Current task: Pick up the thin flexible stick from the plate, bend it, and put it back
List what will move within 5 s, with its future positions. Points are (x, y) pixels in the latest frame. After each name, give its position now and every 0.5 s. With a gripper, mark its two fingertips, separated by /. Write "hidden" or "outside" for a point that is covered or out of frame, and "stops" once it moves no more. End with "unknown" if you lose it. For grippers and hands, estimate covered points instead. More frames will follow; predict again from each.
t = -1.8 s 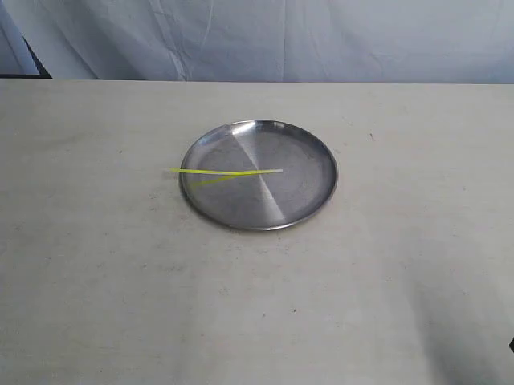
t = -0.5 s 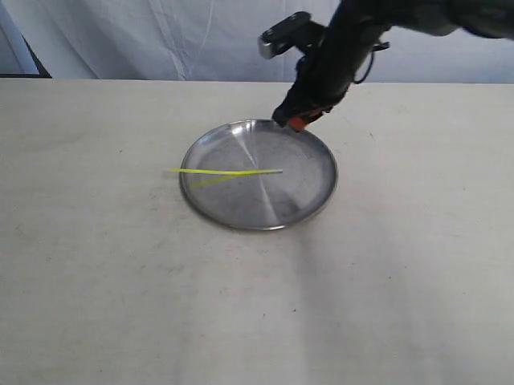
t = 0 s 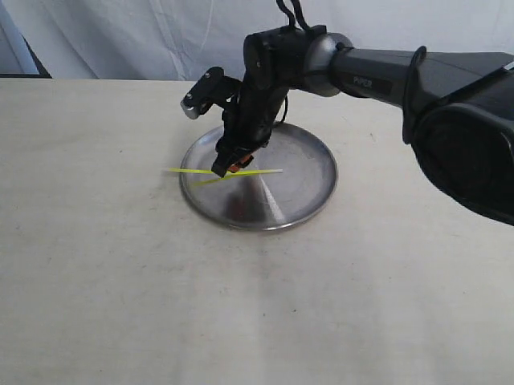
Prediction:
thin yellow flexible stick: (225, 172) (225, 172) (226, 172) (228, 171) (230, 169) (233, 167) (234, 157) (238, 150) (252, 178) (266, 205) (262, 172)
robot's left gripper: outside outside outside outside outside outside outside outside outside (94, 153)/(101, 140) (102, 91)/(96, 68)
robot's right gripper: (228, 170)/(243, 149) (226, 180)/(239, 160) (231, 169)/(231, 169) (243, 157)/(243, 157) (252, 192)/(269, 176) (263, 194)/(265, 192) (259, 171)/(260, 170) (274, 185)/(275, 183) (322, 247)/(323, 245) (299, 282)/(301, 281) (289, 251)/(291, 250)

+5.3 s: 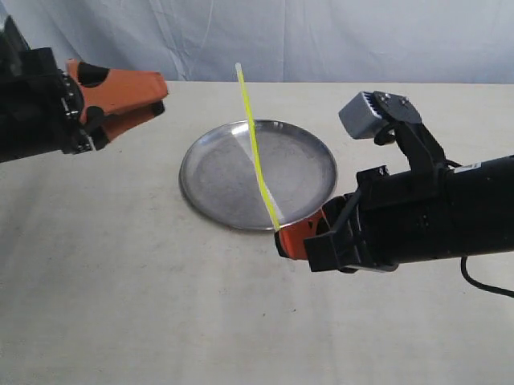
thin yellow flexible stick: (255, 152) (255, 152) (253, 147) (240, 155) (233, 163) (236, 162) (243, 149) (250, 132) (248, 139) (244, 150) (246, 151)
robot's left gripper: (165, 98)/(166, 79) (215, 101)/(219, 83) (212, 105)/(218, 87) (254, 113)/(267, 98) (265, 101)/(266, 101) (266, 101)/(267, 101) (278, 95)/(279, 95) (287, 82)/(288, 82) (276, 149)/(277, 149) (276, 93)/(277, 93) (275, 96)/(275, 96)
robot's right gripper: (277, 242)/(279, 241) (277, 242)/(279, 241) (275, 236)/(277, 235) (262, 252)/(264, 250) (261, 256)/(263, 255) (249, 246)/(279, 230) (244, 264)/(247, 263) (290, 224)/(290, 224) (249, 213)/(249, 213) (254, 248)/(270, 232) (250, 234)/(288, 204)

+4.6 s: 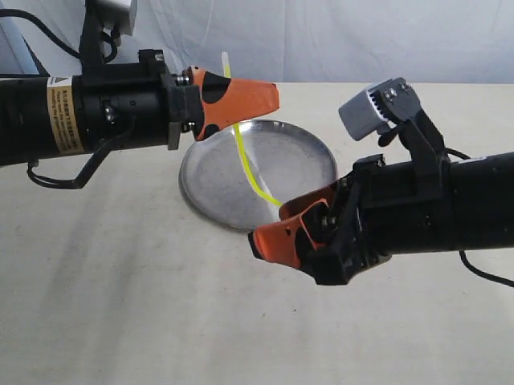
thin yellow flexible stick: (243, 152) (246, 151) (249, 151) (238, 179) (251, 151) (237, 185) (233, 185) (237, 182) (243, 176) (244, 172) (247, 166)
robot's left gripper: (276, 93)/(277, 93) (271, 103)/(272, 103) (284, 85)/(285, 85) (266, 146)/(267, 146) (295, 87)/(295, 87) (270, 178)/(271, 179) (298, 80)/(299, 80) (268, 153)/(270, 154) (286, 111)/(287, 111) (311, 85)/(312, 85) (277, 137)/(278, 138)
robot's right gripper: (250, 244)/(284, 214) (243, 224)/(281, 194) (244, 249)/(277, 221) (249, 236)/(250, 235) (266, 221)/(267, 221) (232, 201)/(233, 201) (243, 240)/(244, 240) (248, 209)/(249, 208) (218, 235)/(219, 234) (259, 232)/(261, 231) (267, 195)/(268, 194)

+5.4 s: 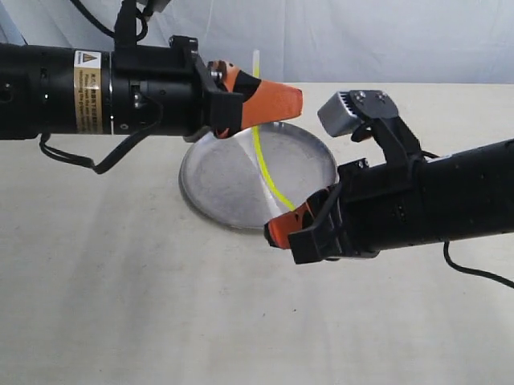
thin yellow flexible stick: (259, 154) (263, 144) (269, 147) (258, 153) (275, 174) stops
robot's left gripper: (301, 98)/(302, 98) (271, 99)/(304, 106) (260, 3)/(262, 4) outside stops
robot's right gripper: (268, 233)/(269, 232) (284, 203)/(285, 202) (268, 185)/(269, 185) (261, 181)/(268, 178) (254, 165)/(267, 161) (271, 69)/(271, 69) (344, 75)/(344, 74) (450, 54)/(450, 53) outside outside outside

